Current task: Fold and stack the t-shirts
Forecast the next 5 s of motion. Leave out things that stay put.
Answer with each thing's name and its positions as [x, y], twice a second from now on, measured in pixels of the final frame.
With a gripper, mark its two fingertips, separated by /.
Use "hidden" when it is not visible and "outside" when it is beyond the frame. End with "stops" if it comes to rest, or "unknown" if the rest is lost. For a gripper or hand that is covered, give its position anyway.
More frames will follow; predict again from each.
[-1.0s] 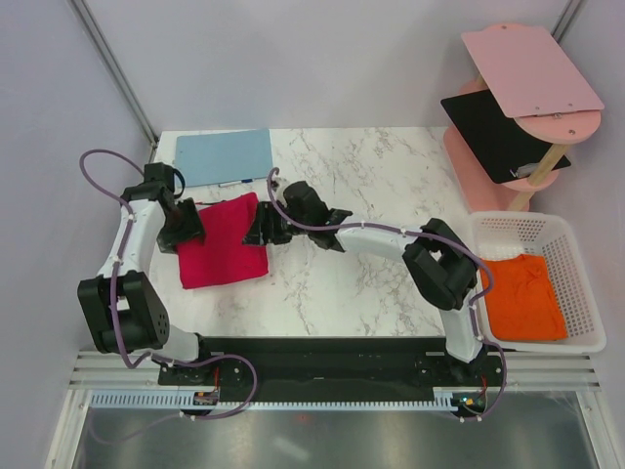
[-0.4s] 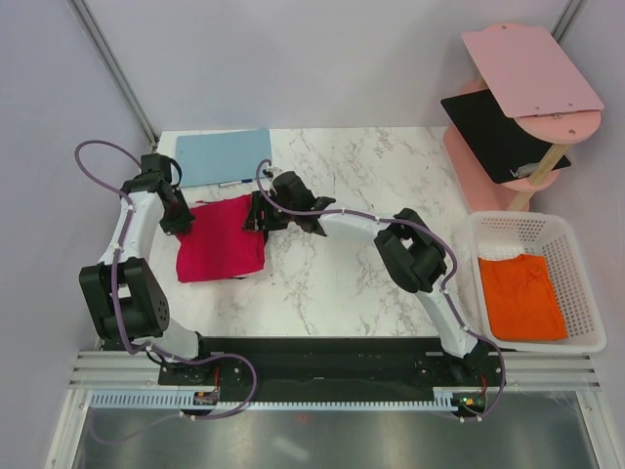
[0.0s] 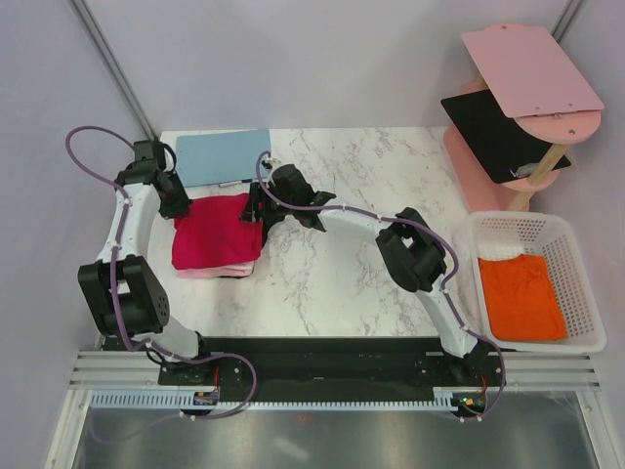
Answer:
red folded t-shirt: [217, 232] [218, 233] [219, 234] [219, 234] [219, 234] [219, 233] [222, 231] [223, 231] [222, 231] [220, 231] [181, 241]
pale pink folded t-shirt: [218, 240] [218, 240] [218, 240] [218, 240] [218, 240] [218, 239] [220, 237] [221, 236] [220, 236] [218, 236] [179, 247]
black folded t-shirt: [226, 240] [226, 240] [226, 240] [226, 240] [226, 240] [226, 239] [227, 237] [228, 236] [228, 236] [226, 236] [186, 246]
robot's left gripper: [187, 214]/[187, 214] [191, 224]/[199, 219] [175, 193]/[177, 192] [232, 219]/[232, 219] [226, 217]/[226, 217] [233, 214]/[233, 214] [235, 201]/[235, 201] [276, 184]/[276, 184] [286, 222]/[286, 222] [271, 233]/[271, 233] [229, 239]/[229, 239]
robot's right gripper: [242, 218]/[257, 217] [244, 220]/[261, 218] [259, 211]/[259, 211] [229, 242]/[229, 242] [226, 261]/[226, 261] [232, 270]/[232, 270] [242, 270]/[242, 270] [307, 200]/[312, 200] [342, 204]/[369, 205] [350, 200]/[377, 203] [349, 202]/[376, 205]

